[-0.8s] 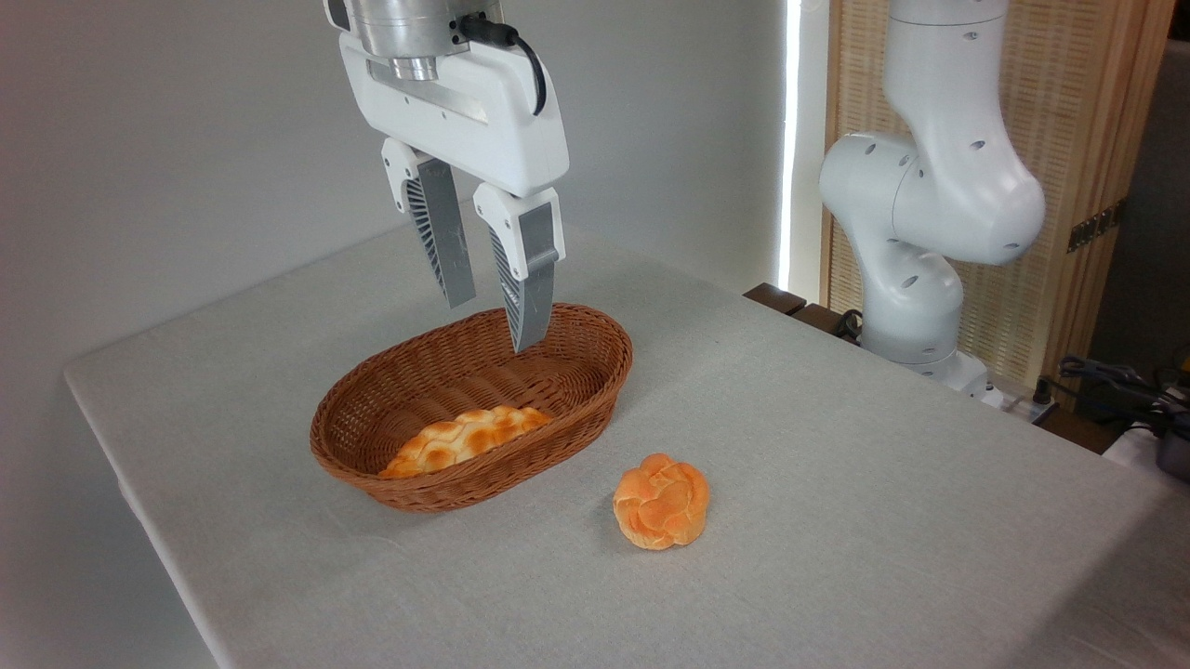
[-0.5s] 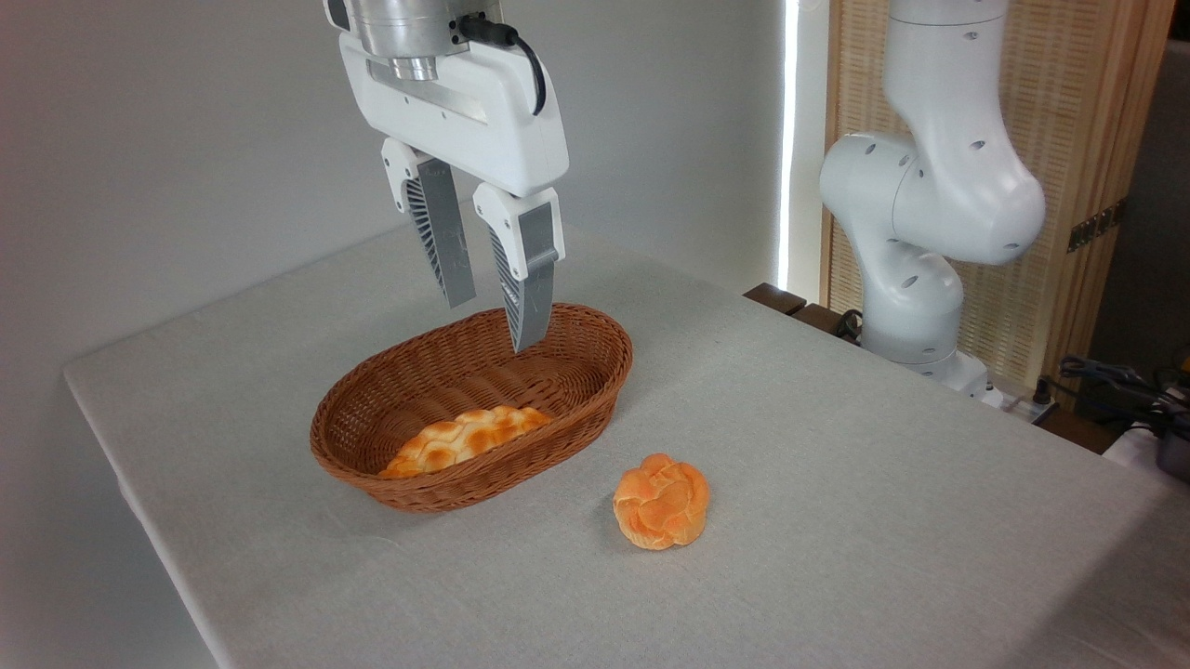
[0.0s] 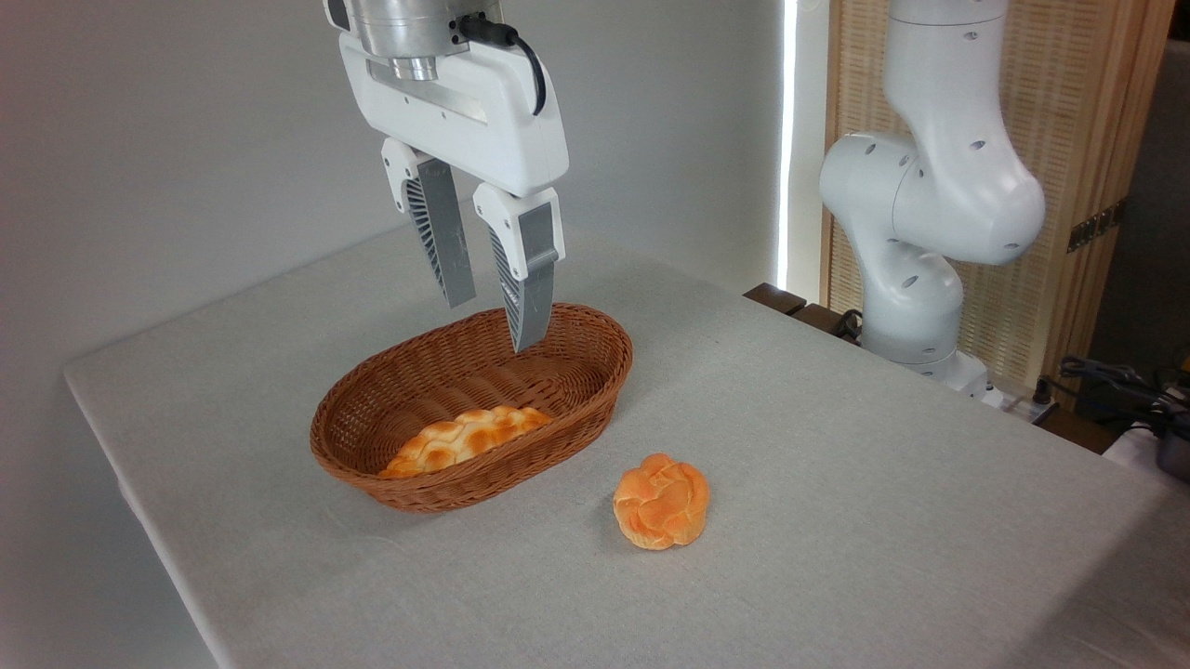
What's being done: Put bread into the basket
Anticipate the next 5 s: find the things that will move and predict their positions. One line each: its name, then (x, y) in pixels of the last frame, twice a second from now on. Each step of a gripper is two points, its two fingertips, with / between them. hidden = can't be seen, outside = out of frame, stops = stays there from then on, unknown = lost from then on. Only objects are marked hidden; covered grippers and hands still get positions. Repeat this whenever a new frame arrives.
round orange bread roll: (662, 502) (662, 502) (662, 502) (662, 502) (655, 487) (654, 481) (656, 483) (642, 422) (575, 368) (526, 331) (542, 360)
robot gripper with gray fingers: (463, 303)/(528, 347) (478, 314)/(545, 361) (593, 378)/(658, 421) (629, 441)/(688, 484) (633, 475)/(686, 517) (637, 488)/(677, 518) (642, 491)/(673, 513) (621, 422)/(656, 446) (557, 369)/(588, 390) (507, 328)/(536, 348) (511, 333)/(549, 361)

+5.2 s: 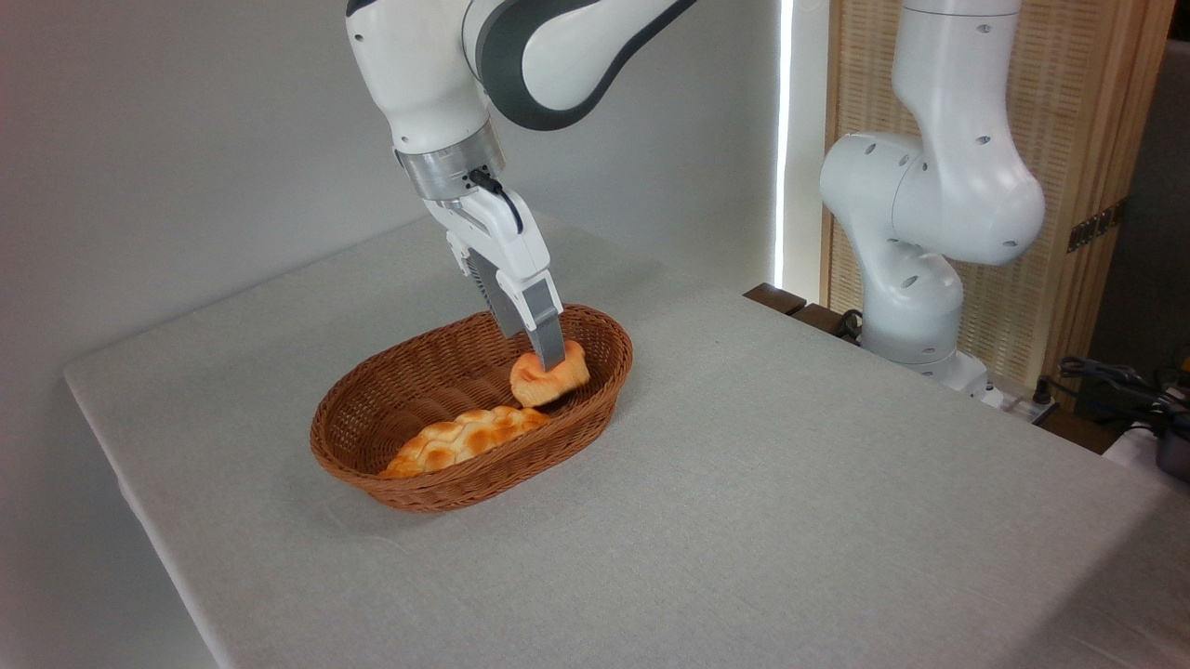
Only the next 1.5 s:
robot gripper with gray fingers: (513, 334)/(554, 366) (489, 311)/(543, 349) (477, 301)/(539, 343) (472, 301)/(539, 344)

